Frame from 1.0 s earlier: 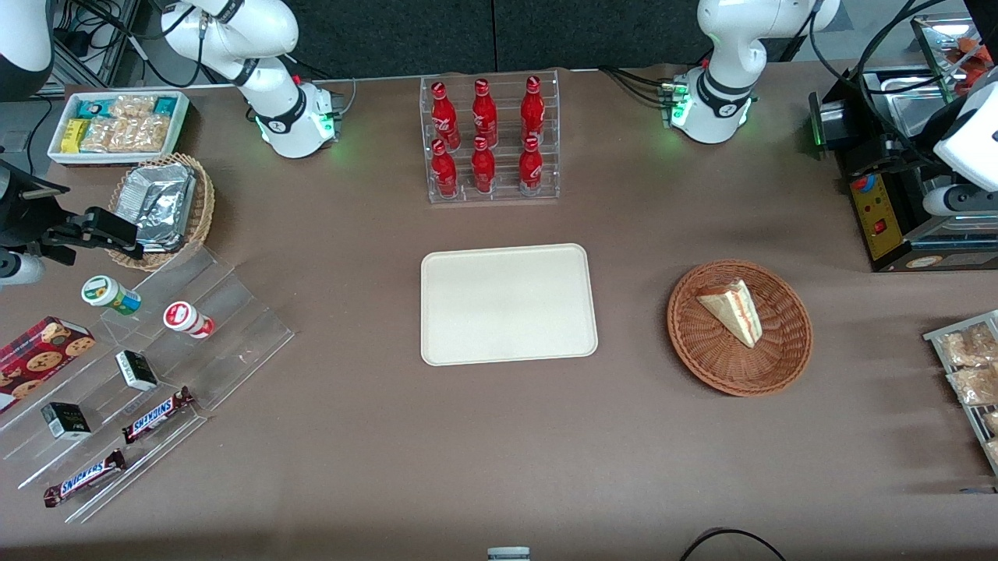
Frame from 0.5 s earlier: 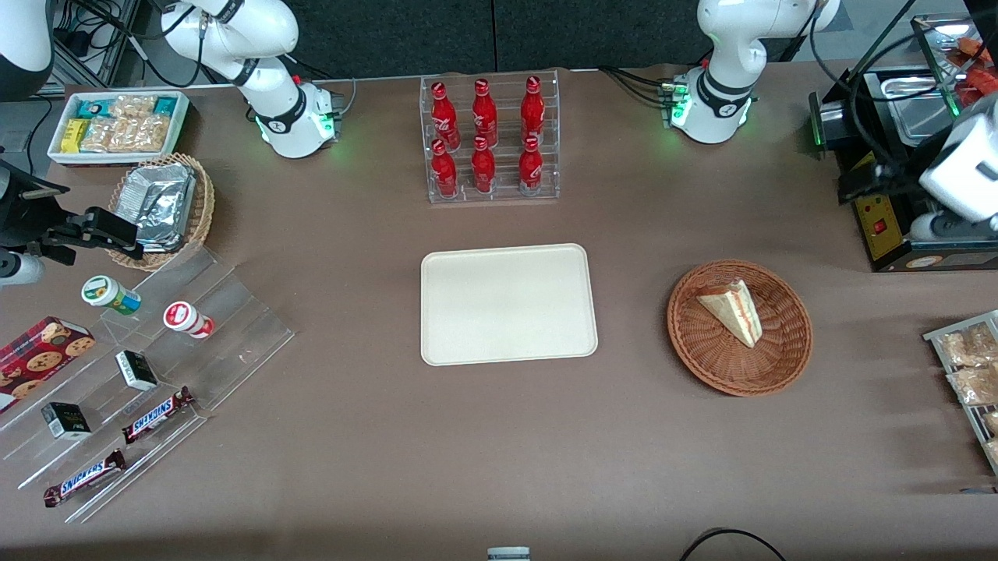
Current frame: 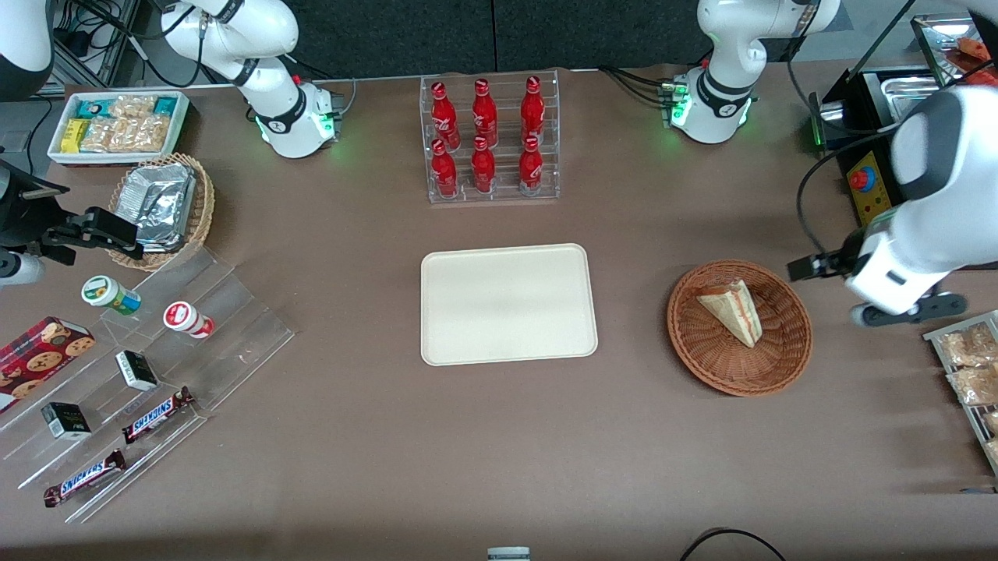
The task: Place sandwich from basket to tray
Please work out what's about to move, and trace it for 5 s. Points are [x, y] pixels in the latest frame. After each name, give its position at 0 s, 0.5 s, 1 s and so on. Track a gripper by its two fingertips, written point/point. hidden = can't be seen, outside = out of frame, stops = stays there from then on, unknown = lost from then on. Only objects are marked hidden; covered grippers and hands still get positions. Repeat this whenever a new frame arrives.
wrapped triangular sandwich: [733, 310] [733, 310] [733, 310] [734, 312] [734, 313] [734, 315] [728, 306] [660, 301] [567, 298] [513, 295] [503, 293]
gripper: [795, 276]/[850, 266] [746, 297]/[790, 279] [731, 309]/[766, 284] [723, 307]/[755, 284] [719, 305]/[751, 284] [725, 304]/[739, 295] [740, 292]/[746, 288] [657, 272]/[665, 270] [557, 271]/[564, 270] [507, 272]/[514, 272] [499, 271]/[505, 271]

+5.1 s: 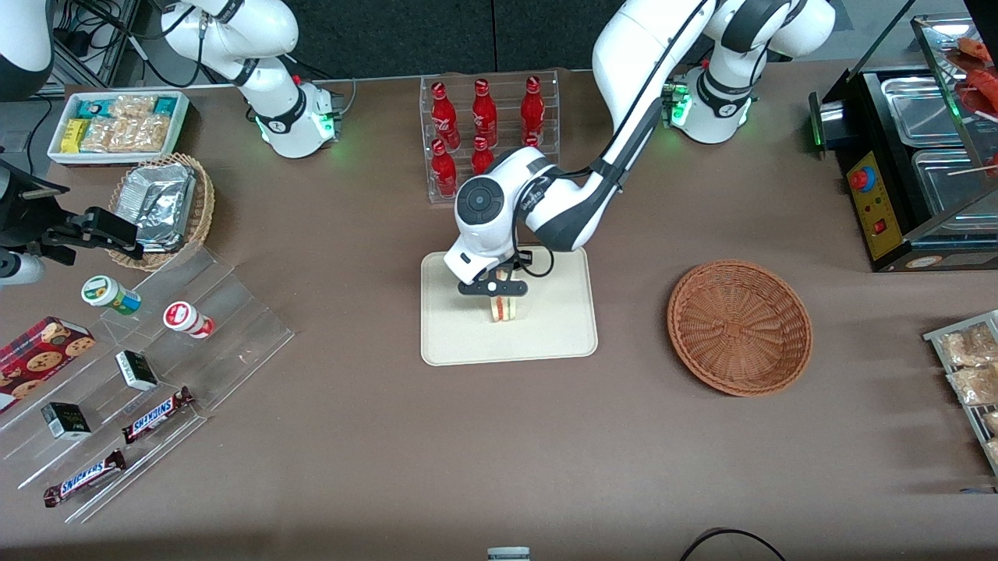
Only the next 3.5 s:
gripper: [499, 271]/[506, 271] [501, 273]/[509, 273] [488, 273]/[523, 272] [529, 267]/[577, 259] [631, 262]/[685, 247] [751, 231]/[814, 223] [841, 191]/[906, 191] [848, 177]/[914, 177]

